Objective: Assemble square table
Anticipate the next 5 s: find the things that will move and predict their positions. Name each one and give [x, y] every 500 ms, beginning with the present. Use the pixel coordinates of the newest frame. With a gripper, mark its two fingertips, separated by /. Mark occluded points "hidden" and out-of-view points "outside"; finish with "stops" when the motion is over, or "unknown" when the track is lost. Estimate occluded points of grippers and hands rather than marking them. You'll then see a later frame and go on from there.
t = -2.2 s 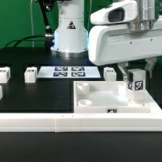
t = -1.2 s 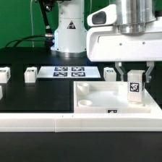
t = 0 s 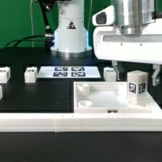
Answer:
gripper: [125, 80]/[151, 83] [127, 82]/[158, 81] [127, 83]/[156, 79] [125, 84]/[149, 79] [132, 83]/[143, 81] [131, 82]/[145, 81] [130, 82]/[144, 83] [131, 81]/[142, 83] [124, 80]/[150, 84] [124, 81]/[156, 81] [124, 83]/[154, 80]

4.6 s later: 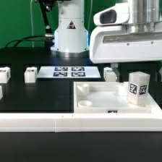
gripper: [124, 82]/[156, 81] [124, 83]/[152, 80] [126, 84]/[148, 80] [131, 83]/[143, 81] [130, 83]/[144, 82] [130, 82]/[143, 83] [132, 82]/[143, 84] [126, 81]/[149, 85] [124, 82]/[155, 82] [125, 84]/[156, 81] [125, 85]/[150, 82]

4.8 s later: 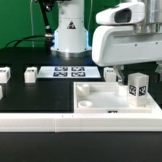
gripper: [126, 84]/[154, 81] [132, 85]/[144, 83] [132, 85]/[144, 83] [130, 84]/[145, 84] [130, 83]/[143, 85] [132, 83]/[141, 86] [125, 83]/[151, 87] [125, 85]/[157, 86] [125, 86]/[155, 84] [125, 87]/[153, 84] [133, 86]/[145, 85]

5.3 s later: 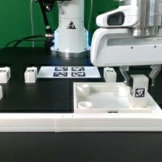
white table leg: [139, 91] [138, 91] [138, 91] [139, 91] [139, 91] [139, 91] [139, 91] [139, 91] [137, 91] [132, 91] [125, 90]
white square tabletop: [112, 99] [112, 99] [112, 100] [112, 100] [112, 100] [112, 100] [112, 100] [112, 100] [111, 99] [105, 98] [99, 96]
gripper: [132, 86]/[146, 85] [132, 84]/[145, 86] [133, 83]/[143, 86] [128, 82]/[149, 88] [123, 84]/[154, 86] [124, 85]/[154, 85] [124, 86]/[152, 84] [132, 86]/[145, 85] [131, 85]/[145, 85] [126, 84]/[140, 86] [117, 82]/[129, 86]

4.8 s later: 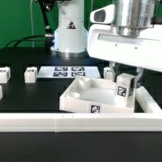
gripper: [121, 83]/[133, 86] [113, 81]/[128, 86] [114, 72]/[144, 77] [108, 68]/[138, 72] [106, 59]/[134, 61] [105, 60]/[132, 62] [99, 66]/[125, 66] [97, 66]/[123, 67] [104, 68]/[127, 68] [102, 68]/[125, 68] [99, 67]/[121, 68]

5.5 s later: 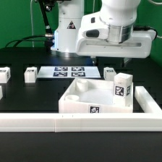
white table leg: [110, 75] [110, 75] [110, 75] [110, 75] [110, 75] [110, 75] [110, 75] [109, 75] [108, 75] [106, 72] [104, 57]
gripper: [99, 65]/[121, 66] [98, 64]/[119, 65] [98, 65]/[120, 65] [99, 66]/[120, 65] [98, 66]/[119, 67] [100, 69]/[121, 69] [99, 72]/[120, 72] [98, 73]/[119, 73] [103, 73]/[112, 73] [102, 73]/[111, 73] [98, 53]/[108, 54]

